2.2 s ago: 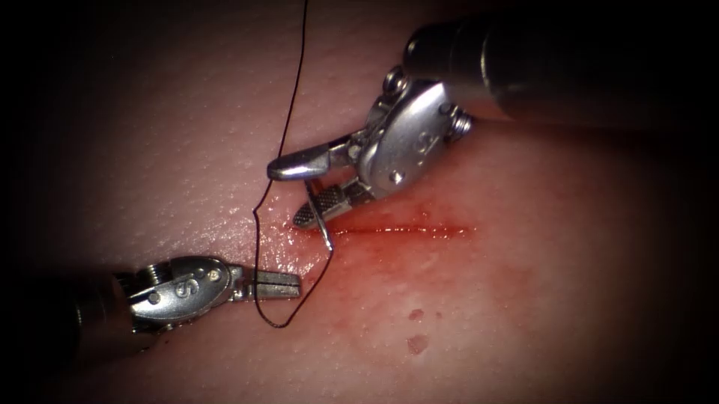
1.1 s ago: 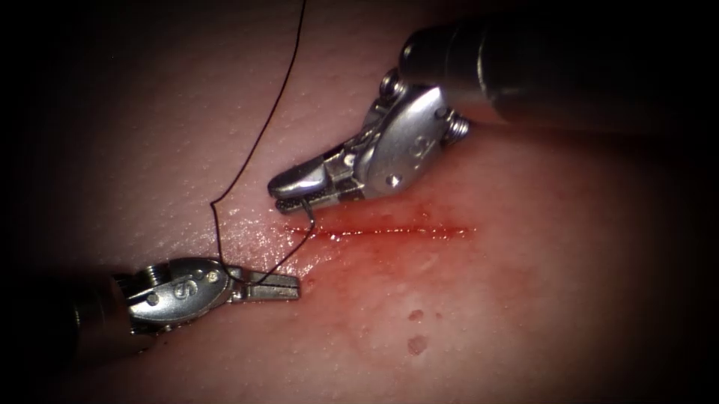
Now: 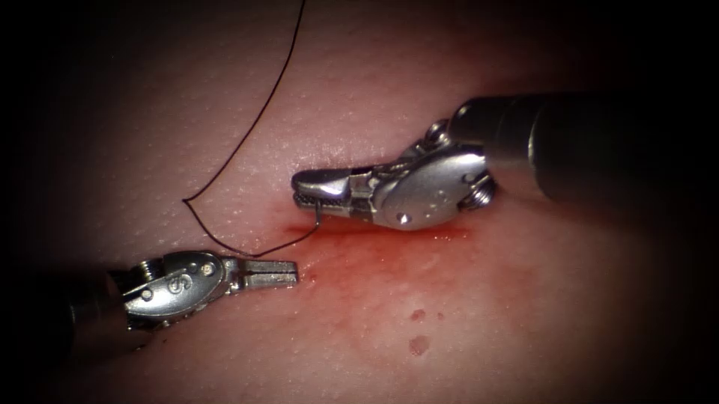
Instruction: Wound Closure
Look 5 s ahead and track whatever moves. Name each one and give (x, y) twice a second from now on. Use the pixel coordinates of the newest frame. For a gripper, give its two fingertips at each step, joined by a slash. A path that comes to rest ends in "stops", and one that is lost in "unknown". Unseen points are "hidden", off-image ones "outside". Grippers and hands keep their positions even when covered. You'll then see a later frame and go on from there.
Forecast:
curved suture needle: (319, 210) (318, 228) (318, 241) (319, 233) (320, 224) (321, 217) (326, 214) (327, 214) (326, 210) (318, 210) (316, 210)
black suture thread: (235, 156) (239, 171) (241, 182) (236, 174) (232, 167) (229, 161) (231, 158) (232, 158) (233, 154) (227, 153) (227, 153)
left gripper: (297, 266)/(297, 279) (298, 264)/(298, 278) (299, 263)/(300, 276) (297, 264)/(299, 278) (296, 266)/(297, 279) (296, 267)/(297, 280) (298, 265)/(299, 278) (300, 264)/(302, 278) (304, 259)/(306, 273) (315, 246)/(316, 260) (325, 249)/(326, 262)
right gripper: (292, 183)/(295, 200) (300, 195)/(302, 212) (307, 205)/(309, 221) (311, 200)/(314, 221) (315, 196)/(319, 221) (319, 192)/(323, 221) (322, 190)/(327, 219) (327, 196)/(330, 222) (343, 192)/(348, 222) (343, 192)/(374, 238) (318, 184)/(344, 236)

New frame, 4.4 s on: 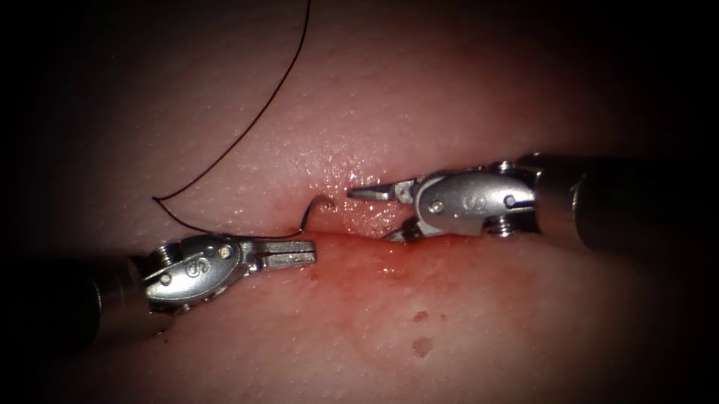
curved suture needle: (318, 210) (317, 210) (316, 210) (315, 210) (308, 210) (314, 196) (327, 179) (324, 180) (324, 181) (324, 191) (326, 204)
black suture thread: (227, 153) (227, 153) (227, 153) (227, 153) (226, 151) (238, 140) (253, 126) (249, 122) (240, 105) (238, 99) (238, 99)
left gripper: (313, 246)/(315, 259) (323, 248)/(324, 261) (333, 251)/(333, 263) (339, 254)/(339, 266) (337, 255)/(338, 268) (339, 255)/(340, 267) (339, 255)/(339, 267) (339, 255)/(339, 267) (337, 255)/(337, 269) (334, 256)/(334, 270) (330, 257)/(330, 271)
right gripper: (348, 193)/(380, 239) (323, 185)/(350, 236) (299, 178)/(320, 233) (280, 171)/(297, 229) (280, 185)/(290, 218) (295, 177)/(299, 195) (316, 150)/(317, 169) (308, 139)/(309, 158) (303, 128)/(303, 146) (304, 137)/(303, 154) (306, 153)/(304, 169)

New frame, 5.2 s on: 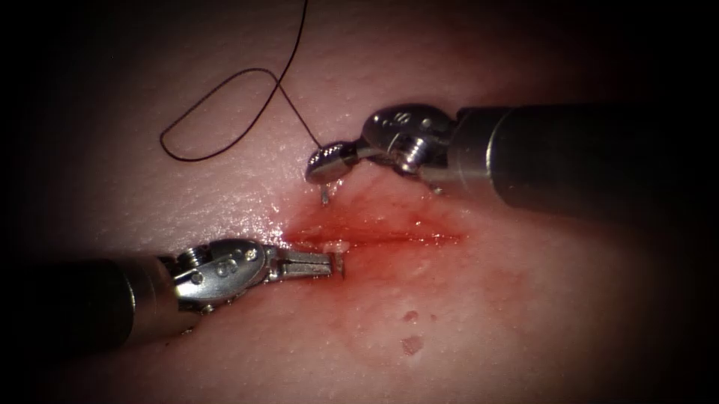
curved suture needle: (330, 212) (332, 223) (333, 231) (328, 222) (324, 216) (324, 218) (328, 225) (330, 234) stops
right gripper: (309, 163)/(307, 178) (309, 178)/(307, 192) (309, 189)/(309, 209) (306, 172)/(309, 217) (299, 153)/(300, 193) (291, 166)/(290, 180) (297, 173)/(296, 186) (301, 181)/(299, 196) (306, 185)/(304, 213) (311, 189)/(310, 230) (326, 180)/(328, 224)

